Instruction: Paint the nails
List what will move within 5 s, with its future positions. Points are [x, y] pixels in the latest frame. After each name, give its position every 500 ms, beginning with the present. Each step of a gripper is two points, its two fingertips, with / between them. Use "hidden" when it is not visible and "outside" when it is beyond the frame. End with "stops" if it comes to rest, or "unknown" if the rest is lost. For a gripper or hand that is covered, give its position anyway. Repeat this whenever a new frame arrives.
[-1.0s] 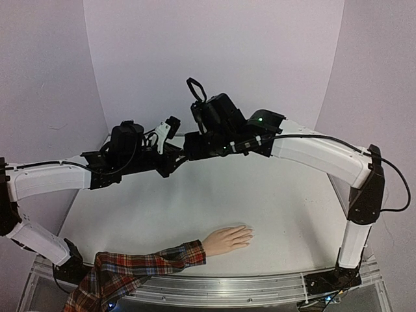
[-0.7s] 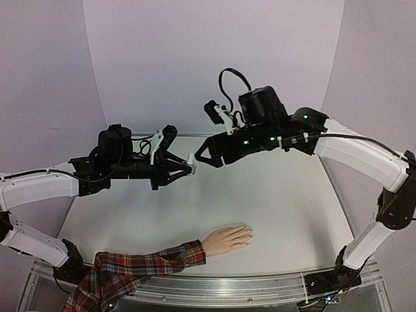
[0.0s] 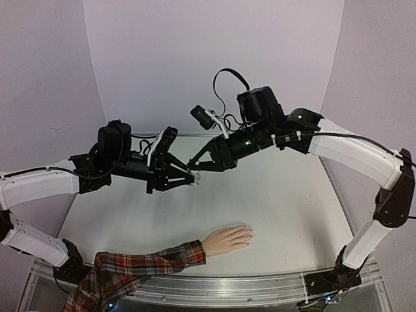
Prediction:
clear nail polish bottle: [194, 175] [198, 157] hidden [189, 170] [192, 178] [199, 158] [190, 158] [194, 173] [194, 180] [194, 177] [206, 173]
left gripper: [194, 179]/[190, 171] [199, 160]/[194, 154] [192, 157]/[188, 152] [191, 175]/[187, 168] [192, 182]/[188, 174] [201, 162]/[197, 156] [192, 162]/[188, 156] [195, 177]/[190, 169] [195, 184]/[190, 176] [195, 181]/[190, 173] [194, 174]/[186, 163]
right gripper: [188, 167]/[191, 162] [192, 146]/[195, 142] [188, 151]/[190, 146] [186, 163]/[190, 158] [182, 169]/[186, 163] [193, 149]/[196, 144] [187, 152]/[191, 148] [186, 161]/[190, 157] [186, 168]/[189, 163] [187, 167]/[191, 161] [200, 164]/[204, 160]

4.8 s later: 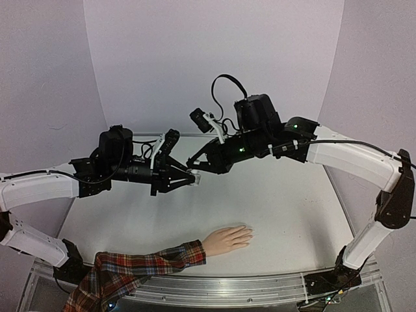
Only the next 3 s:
clear nail polish bottle: [194, 175] [227, 170] hidden hidden [263, 184] stops
left gripper: [195, 179]/[190, 171] [192, 165]/[176, 149] [185, 159]/[167, 146] [182, 158]/[163, 145] [179, 154]/[158, 142] [152, 139]/[129, 136] [96, 120]/[85, 122]
right gripper: [188, 166]/[191, 161] [224, 162]/[228, 159] [247, 172]/[253, 170] [256, 180]/[262, 178] [257, 183]/[265, 181] [273, 168]/[283, 167] [322, 166]/[326, 155]

